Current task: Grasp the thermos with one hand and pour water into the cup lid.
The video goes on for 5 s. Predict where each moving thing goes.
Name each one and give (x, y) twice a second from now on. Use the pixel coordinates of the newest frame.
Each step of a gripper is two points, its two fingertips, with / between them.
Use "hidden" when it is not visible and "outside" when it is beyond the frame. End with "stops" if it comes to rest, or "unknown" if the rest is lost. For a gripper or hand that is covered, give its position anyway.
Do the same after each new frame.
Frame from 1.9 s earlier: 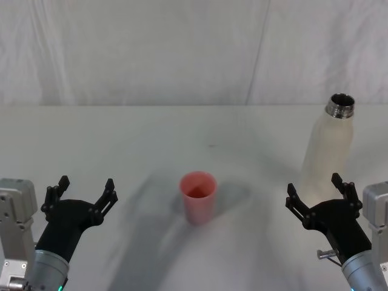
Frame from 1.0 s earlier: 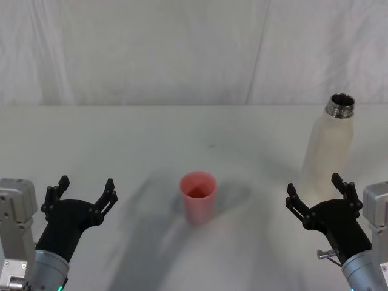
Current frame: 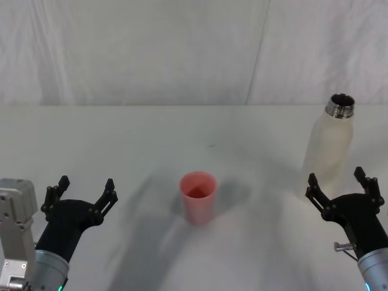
cream thermos bottle: (327, 152) (327, 152) (327, 152) (327, 152) (326, 152) (325, 151) (325, 149) (325, 149) (326, 149) (326, 149) (323, 138)
robot's right gripper: (313, 174)/(357, 170) (316, 168)/(357, 165) (315, 166)/(355, 162) (311, 163)/(350, 159) (308, 159)/(345, 154) (306, 155)/(343, 150) (305, 152)/(341, 147) (302, 149)/(338, 143) (303, 149)/(338, 144) (303, 149)/(338, 144) (301, 138)/(336, 130)

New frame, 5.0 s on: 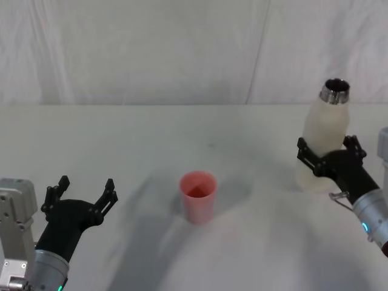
cream thermos bottle: (323, 138) (324, 124) (320, 115) (311, 105) (292, 101) (276, 107) (265, 121) (259, 133) (256, 143) (255, 154) (258, 156)
robot's right gripper: (301, 138)/(336, 130) (301, 128)/(337, 118) (305, 124)/(342, 110) (288, 118)/(322, 94) (273, 116)/(302, 85) (262, 125)/(285, 91) (253, 140)/(272, 105) (247, 151)/(262, 116) (244, 161)/(255, 126) (243, 171)/(253, 136) (248, 171)/(257, 137)

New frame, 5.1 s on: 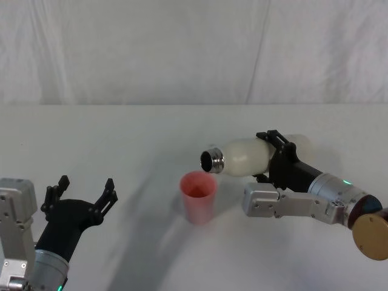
cream thermos bottle: (259, 156) (259, 153) (258, 152) (259, 150) (260, 146) (261, 144) stops
robot's right gripper: (249, 171)/(257, 137) (250, 167)/(257, 133) (250, 167)/(255, 133) (251, 165)/(255, 132) (254, 161)/(256, 127) (253, 158)/(255, 124) stops

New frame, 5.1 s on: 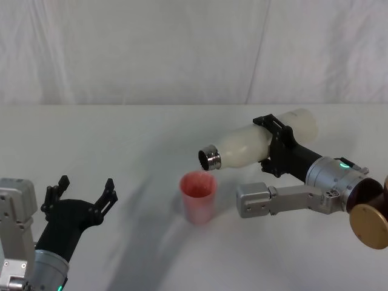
cream thermos bottle: (260, 141) (260, 140) (259, 140) (259, 140) (258, 137) (254, 132) (262, 117) (276, 107) (295, 110) (310, 121) (316, 131)
robot's right gripper: (253, 156)/(255, 122) (253, 156)/(255, 123) (253, 156)/(254, 123) (252, 156)/(253, 122) (250, 154)/(254, 119) (243, 148)/(254, 112) (247, 132)/(270, 97) (258, 123)/(288, 93) (274, 120)/(308, 100) (287, 128)/(321, 113) (293, 136)/(327, 124)

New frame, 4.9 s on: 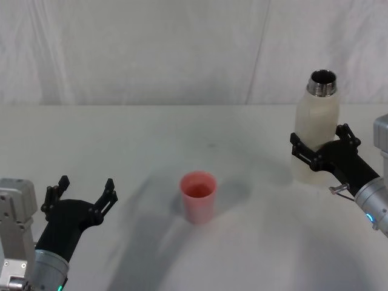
cream thermos bottle: (316, 129) (318, 141) (317, 145) (316, 146) (316, 146) (317, 147) (317, 147) stops
robot's right gripper: (292, 134)/(326, 121) (295, 145)/(329, 133) (295, 149)/(328, 138) (294, 149)/(327, 139) (295, 148)/(327, 140) (295, 148)/(327, 139) (295, 148)/(327, 139) (294, 148)/(328, 139) (293, 148)/(327, 139) (295, 149)/(330, 140) (298, 150)/(333, 140)

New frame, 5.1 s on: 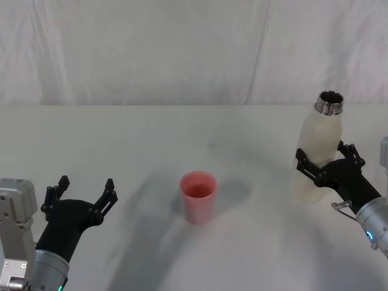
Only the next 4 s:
robot's right gripper: (298, 150)/(333, 141) (300, 153)/(336, 144) (302, 156)/(338, 147) (305, 164)/(342, 155) (305, 172)/(343, 162) (296, 181)/(334, 170) (280, 191)/(316, 179) (269, 200)/(304, 186) (269, 200)/(304, 186)

